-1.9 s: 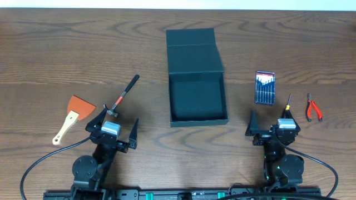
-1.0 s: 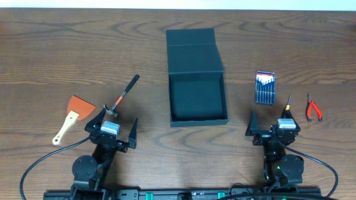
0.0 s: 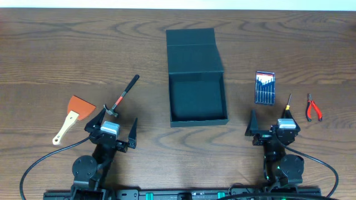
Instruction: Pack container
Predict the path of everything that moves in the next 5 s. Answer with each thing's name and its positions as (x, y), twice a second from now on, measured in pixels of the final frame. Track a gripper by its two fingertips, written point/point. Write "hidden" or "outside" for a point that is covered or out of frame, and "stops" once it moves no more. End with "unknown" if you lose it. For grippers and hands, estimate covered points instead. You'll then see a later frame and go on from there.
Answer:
robot's left gripper: (108, 110)/(137, 120) (98, 116)/(128, 118) (97, 105)/(127, 105) stops
robot's right gripper: (253, 111)/(283, 111) (254, 102)/(286, 102) (267, 55)/(300, 56) (264, 67)/(291, 73) (256, 80)/(281, 86) (254, 87)/(278, 92) (259, 89)/(272, 92) (261, 88)/(271, 90) (261, 88)/(271, 90) (261, 89)/(271, 91) (262, 84)/(273, 86)

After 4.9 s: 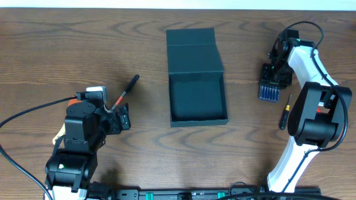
blue precision screwdriver set case: (270, 86) (255, 69) (229, 66) (200, 85) (197, 96) (196, 98) (195, 100) stops
robot's right gripper: (262, 84)/(273, 86) (263, 67)/(276, 68) (215, 73)/(226, 65) (194, 90)/(201, 81) (193, 105)/(199, 97) (191, 108)/(201, 95) (192, 106)/(205, 91) (220, 57)/(249, 48) (309, 77)/(342, 94) (277, 96)/(303, 108) (267, 106)/(289, 117)

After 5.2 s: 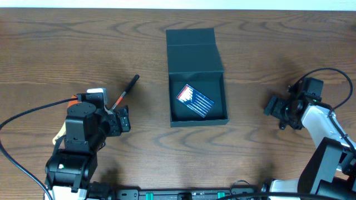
black and yellow screwdriver: (286, 113) (286, 113) (286, 113) (286, 113) (286, 113) (286, 113) (284, 107) (282, 99) (279, 92) (215, 79) (199, 96)
robot's right gripper: (266, 108)/(288, 118) (268, 108)/(286, 117) (269, 110)/(290, 121) (270, 113)/(291, 124) (275, 112)/(291, 121) (280, 115)/(287, 118) (284, 117)/(284, 117) (282, 118)/(282, 118) (274, 94)/(274, 94) (212, 83)/(212, 83) (199, 96)/(199, 96)

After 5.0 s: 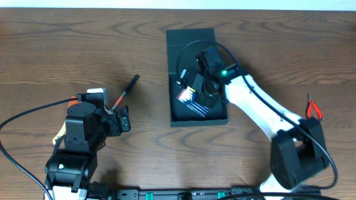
black and yellow screwdriver: (199, 96) (197, 100) (196, 103) stops
red-handled pliers: (313, 108) (313, 108) (313, 108) (313, 108) (313, 108) (313, 108) (313, 108) (313, 108) (310, 107) (307, 106) (305, 105)
robot's right gripper: (199, 96)/(199, 96) (196, 112)/(203, 96) (200, 83)/(213, 67) (287, 77)/(319, 80) (287, 103)/(314, 109) (284, 103)/(308, 110) (290, 102)/(315, 109) (287, 106)/(311, 113) (293, 106)/(306, 110) (296, 107)/(301, 109) (297, 108)/(297, 108)

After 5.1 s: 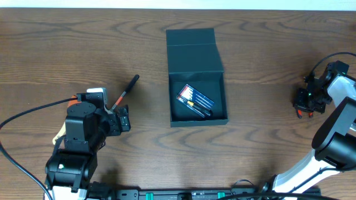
red-handled pliers: (304, 105) (294, 103) (285, 102) stops
robot's right gripper: (297, 107)/(297, 107) (283, 105)/(283, 105) (272, 69)/(272, 69) (282, 85)/(282, 85) (278, 96)/(280, 96) (278, 97)/(294, 100) (277, 99)/(293, 102) (271, 108)/(289, 110) (273, 107)/(288, 109) (275, 107)/(286, 109) (276, 107)/(285, 109)

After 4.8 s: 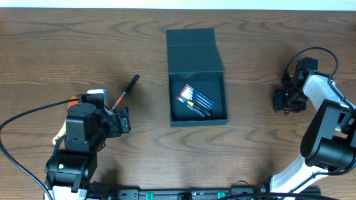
red-handled pliers: (284, 101) (284, 101) (285, 99) (286, 91) (263, 78) (212, 91) (193, 100) (189, 105) (187, 108) stops
robot's left gripper: (97, 109)/(127, 109) (97, 109)/(127, 109) (97, 109)/(127, 109) (97, 109)/(127, 109) (97, 109)/(127, 109) (97, 110)/(127, 109) (97, 110)/(127, 109) (97, 110)/(127, 109) (96, 112)/(126, 111) (86, 83)/(119, 80) (92, 96)/(118, 84)
robot's right gripper: (275, 107)/(285, 109) (276, 107)/(285, 109) (276, 108)/(285, 109) (282, 101)/(291, 102) (252, 87)/(260, 85) (204, 98)/(209, 91) (196, 109)/(200, 102) (194, 115)/(201, 102) (187, 98)/(201, 76) (251, 45)/(284, 35) (269, 54)/(301, 53)

